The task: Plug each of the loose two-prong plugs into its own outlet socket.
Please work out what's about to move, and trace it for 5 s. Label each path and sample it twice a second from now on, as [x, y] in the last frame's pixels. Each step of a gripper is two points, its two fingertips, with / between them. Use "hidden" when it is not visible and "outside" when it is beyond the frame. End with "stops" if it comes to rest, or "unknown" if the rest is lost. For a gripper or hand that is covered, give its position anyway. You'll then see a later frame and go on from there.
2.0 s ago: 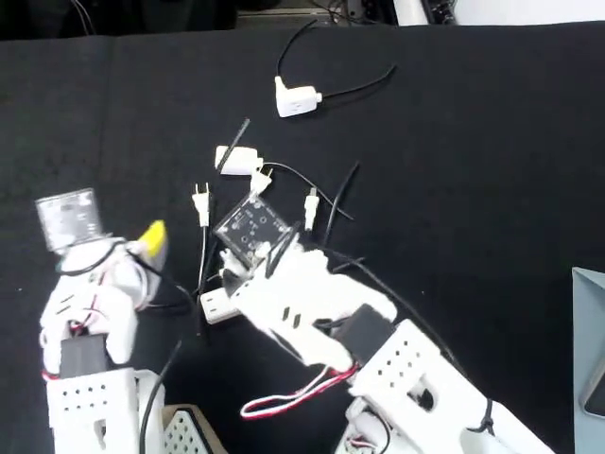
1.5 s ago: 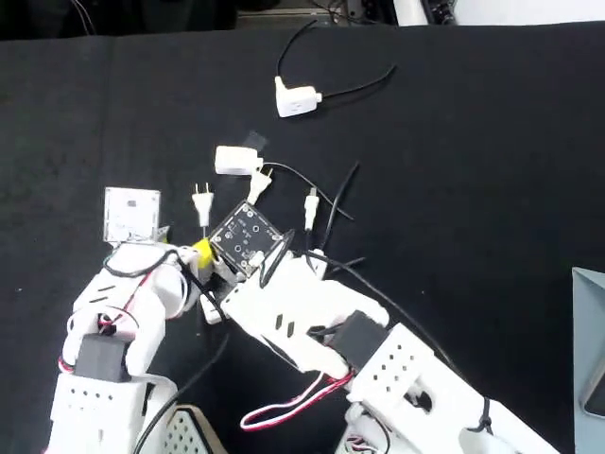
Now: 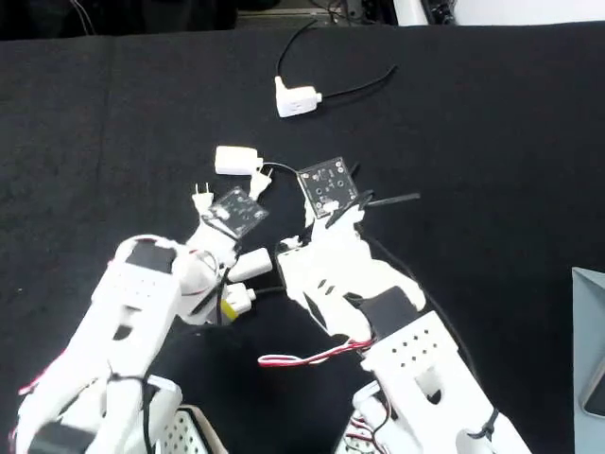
white outlet socket with black cord: [231, 300] [229, 291] [226, 287] [225, 289] [221, 289] [220, 289] hidden hidden hidden hidden hidden
white outlet socket with black cord: [249, 266] [244, 255] [234, 237] [231, 234] [231, 234] [231, 234] [231, 234] [231, 234] [231, 234] hidden [231, 234]
white outlet socket with black cord: hidden hidden [296, 256] [299, 256] [301, 256] [301, 256] [301, 256] [301, 256] [301, 256] hidden [292, 268]
left gripper: [219, 308]/[233, 315] [224, 297]/[236, 303] [219, 289]/[234, 292] [177, 280]/[205, 282] [109, 275]/[146, 280] [104, 278]/[141, 277] stops
right gripper: [283, 252]/[304, 240] [290, 249]/[313, 238] [290, 249]/[315, 237] [268, 262]/[292, 247] [222, 299]/[237, 271] [215, 302]/[222, 274] [214, 300]/[216, 275] [216, 298]/[211, 278] [213, 290]/[209, 269] [201, 254]/[206, 234] [249, 177]/[259, 158]

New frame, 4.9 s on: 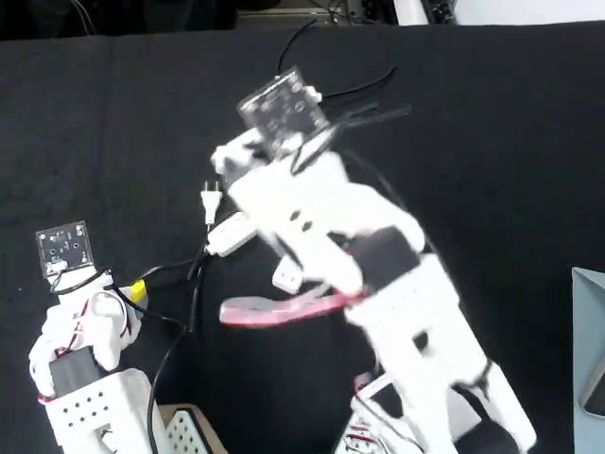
white outlet socket with black cord: [231, 234] [231, 234] [231, 234] [231, 234] [231, 234] [231, 234] [236, 245] [248, 268] stops
white two-prong plug with black cord: hidden [261, 178] [261, 178] [261, 178] [261, 178] [261, 178] [265, 184] [272, 199] [306, 245] [322, 258] hidden
right gripper: [242, 182]/[252, 163] [292, 145]/[300, 124] [311, 134]/[316, 112] [280, 167]/[297, 140] [257, 184]/[279, 164] [253, 184]/[270, 173] [258, 190]/[272, 181] [266, 201]/[281, 194] [299, 243]/[314, 241] [315, 252]/[330, 258] [316, 256]/[327, 267]

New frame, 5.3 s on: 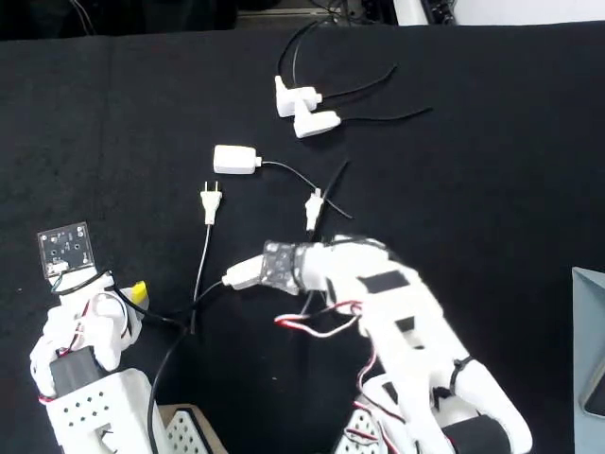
white outlet socket with black cord: [249, 271] [240, 264] [241, 265] [241, 265] [241, 265] [241, 263] stops
white two-prong plug with black cord: hidden hidden [298, 268] hidden hidden [295, 266] [293, 268] hidden hidden [307, 256] hidden
right gripper: [315, 261]/[322, 274] [302, 262]/[311, 275] [299, 259]/[308, 272] [293, 262]/[302, 275] [292, 262]/[300, 276] [295, 258]/[303, 272] [294, 260]/[303, 273] [296, 261]/[304, 274] [292, 264]/[301, 277] [308, 255]/[313, 271] [322, 265]/[321, 280]

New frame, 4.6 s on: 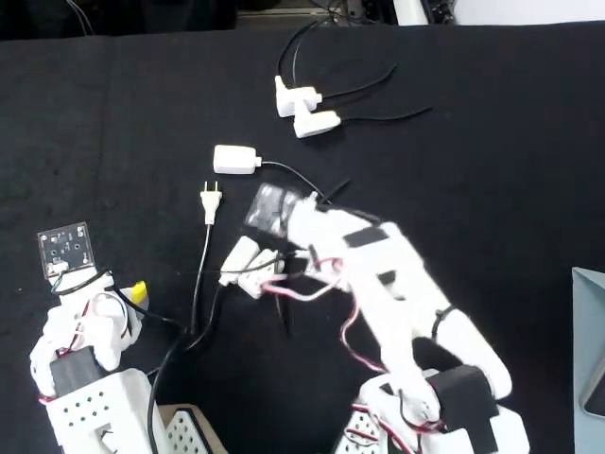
white two-prong plug with black cord: [307, 256] hidden hidden hidden [333, 288] [333, 291] hidden hidden [348, 323] stops
right gripper: [312, 253]/[316, 269] [325, 268]/[323, 283] [332, 278]/[327, 292] [332, 281]/[326, 294] [337, 283]/[329, 295] [338, 286]/[329, 297] [341, 294]/[332, 306] [344, 303]/[335, 315] [350, 312]/[339, 324] [351, 316]/[340, 327] [350, 317]/[339, 328]

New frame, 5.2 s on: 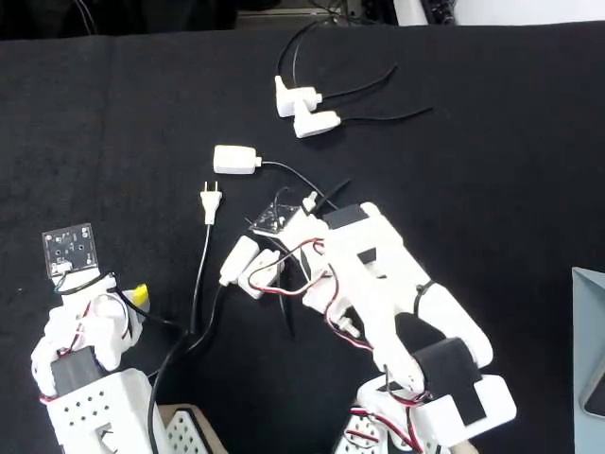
left gripper: [109, 283]/[146, 285] [109, 283]/[146, 285] [109, 283]/[146, 285] [109, 283]/[146, 285] [109, 283]/[146, 285] [120, 261]/[161, 258] [144, 237]/[199, 232] [166, 235]/[221, 239] [157, 236]/[214, 239] [140, 252]/[197, 255] [135, 256]/[191, 259]
right gripper: [351, 318]/[339, 329] [352, 318]/[340, 330] [356, 316]/[340, 331] [361, 305]/[341, 323] [359, 288]/[346, 306] [297, 252]/[280, 265] [251, 237]/[234, 252] [242, 238]/[226, 253] [251, 241]/[235, 258] [271, 249]/[256, 277] [265, 254]/[258, 288]

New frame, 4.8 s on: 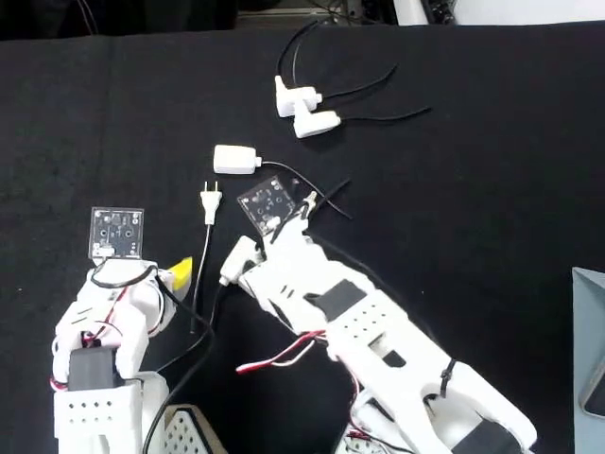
white two-prong plug with black cord: [306, 208] [306, 209] [305, 211] [305, 211] [313, 211] [324, 200] [333, 192] stops
right gripper: [268, 253]/[257, 288] [262, 255]/[260, 288] [256, 258]/[263, 288] [253, 262]/[265, 285] [278, 250]/[288, 271] [319, 184]/[328, 206] [353, 131]/[360, 153] [355, 132]/[362, 155] [359, 150]/[362, 173] [360, 157]/[355, 179] [361, 163]/[347, 186]

